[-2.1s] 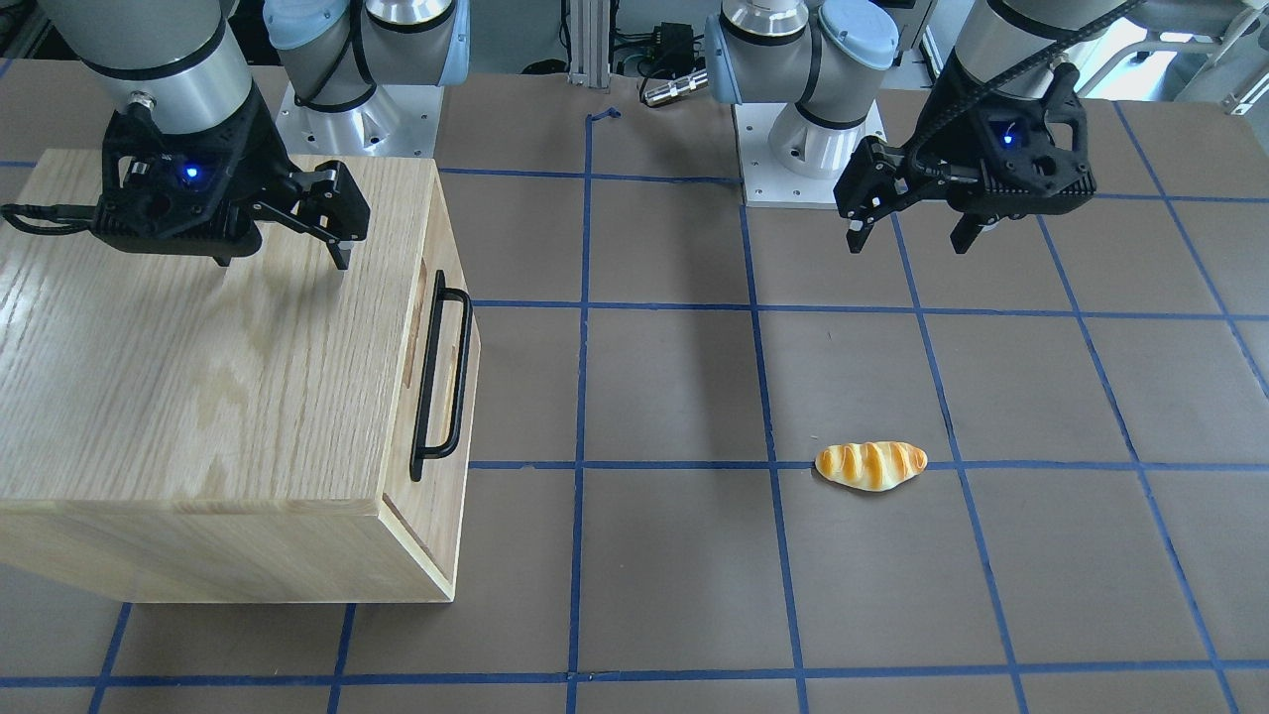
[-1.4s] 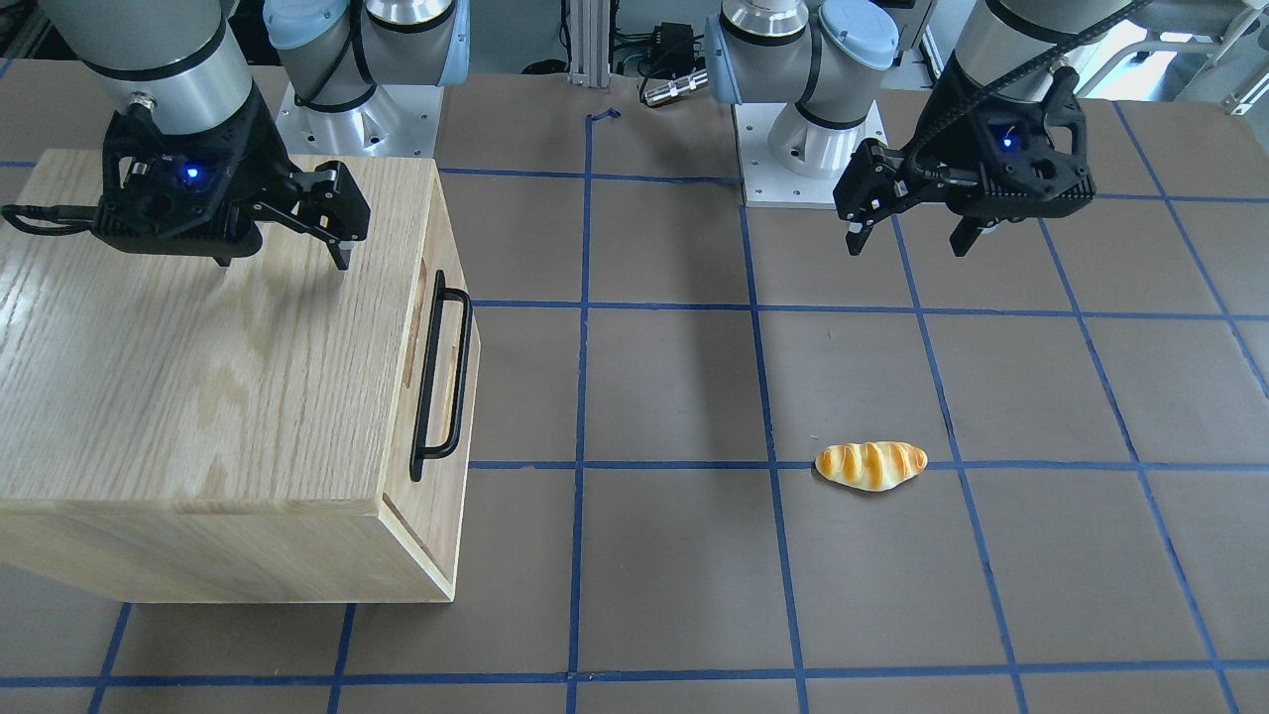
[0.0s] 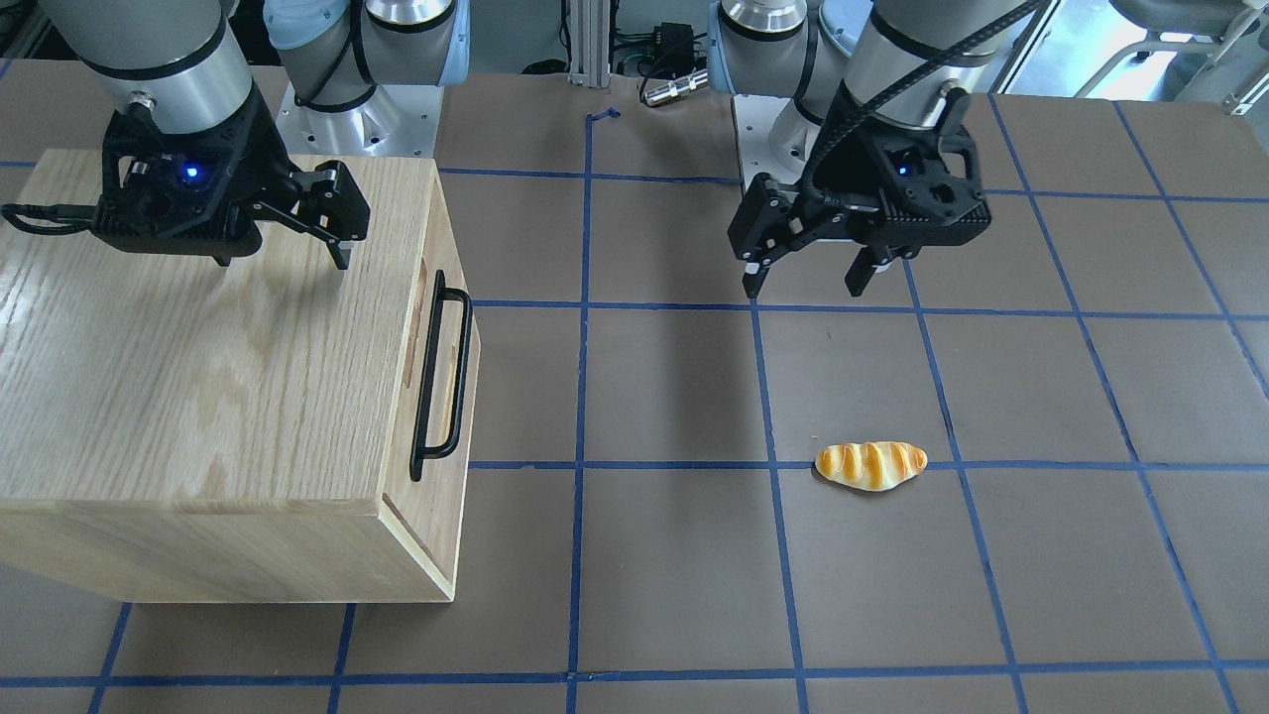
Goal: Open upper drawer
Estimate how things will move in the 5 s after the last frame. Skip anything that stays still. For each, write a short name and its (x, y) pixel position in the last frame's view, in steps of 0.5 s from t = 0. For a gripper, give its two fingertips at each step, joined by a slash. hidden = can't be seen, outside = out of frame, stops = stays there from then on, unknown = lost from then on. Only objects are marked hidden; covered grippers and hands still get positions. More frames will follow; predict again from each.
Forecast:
wooden upper drawer with black handle: (289, 365) (289, 365) (289, 365) (289, 365) (289, 365) (289, 365) (289, 365) (289, 365) (295, 365) (301, 365) (326, 365)
robot's left gripper: (848, 288)/(754, 290) (721, 338)/(630, 345) (617, 374)/(528, 382) (575, 379)/(489, 392) (548, 371)/(463, 385) (539, 367)/(455, 382) (538, 372)/(452, 384) (541, 376)/(453, 381) (546, 381)/(456, 376) (553, 386)/(464, 370) (572, 395)/(483, 380)

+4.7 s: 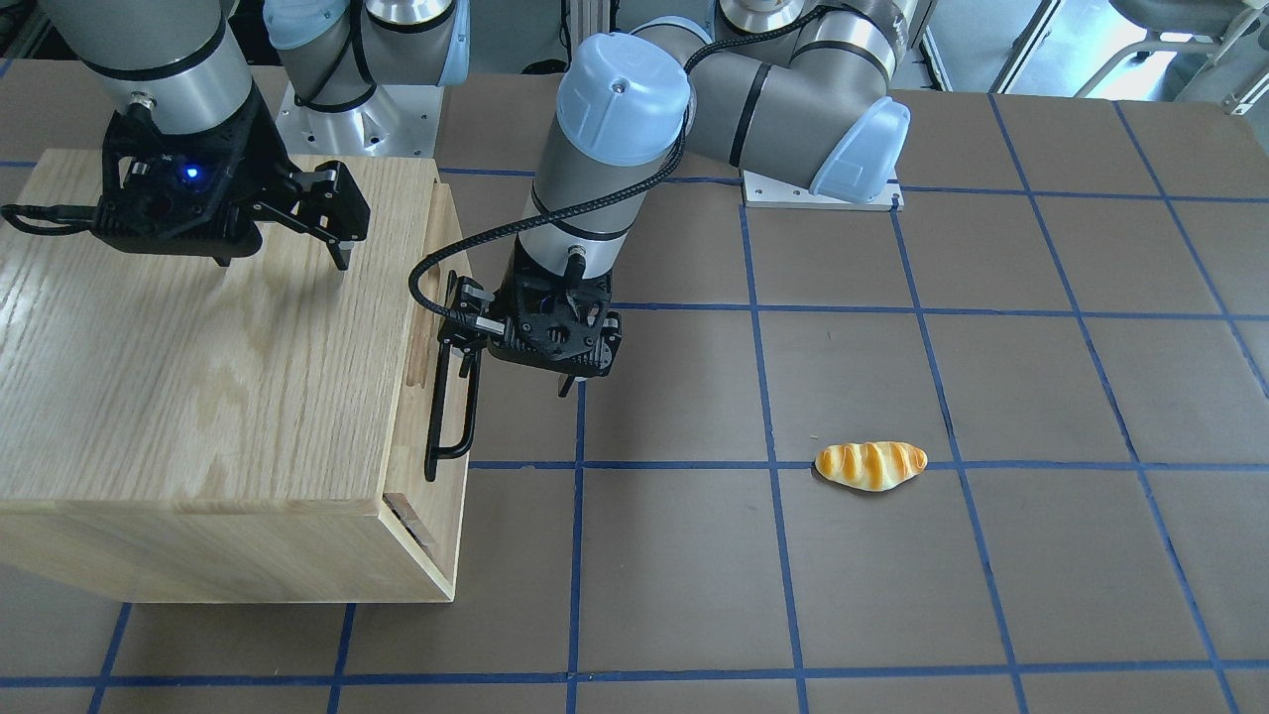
wooden upper drawer with black handle: (303, 365) (339, 365) (374, 365) (411, 365) (450, 365) (488, 365) (499, 365) (510, 365) stops
robot's left gripper: (557, 388)/(468, 371) (591, 402)/(503, 388) (636, 406)/(548, 392) (665, 404)/(579, 389) (713, 407)/(627, 394) (744, 411)/(659, 396) (775, 416)/(689, 400) (794, 410)/(706, 390) (897, 324)/(802, 306) (949, 263)/(848, 252) (956, 255)/(853, 247)

